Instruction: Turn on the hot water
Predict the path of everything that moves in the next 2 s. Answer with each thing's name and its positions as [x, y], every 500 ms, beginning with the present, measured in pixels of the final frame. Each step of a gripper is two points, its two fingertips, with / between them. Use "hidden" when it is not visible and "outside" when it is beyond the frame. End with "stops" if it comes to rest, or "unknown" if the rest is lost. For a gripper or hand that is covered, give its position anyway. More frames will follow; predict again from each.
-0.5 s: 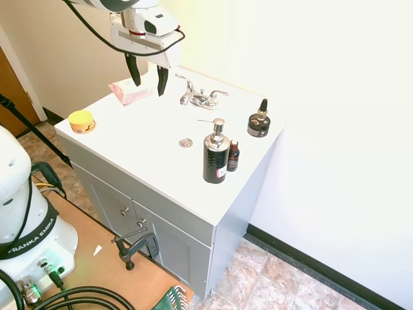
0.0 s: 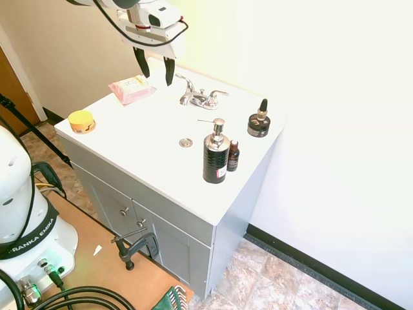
white gripper with black fingers: [148, 77]/[168, 86] [174, 70]/[193, 74] [179, 73]/[196, 77] [180, 80]/[197, 85] [177, 83]/[195, 88]

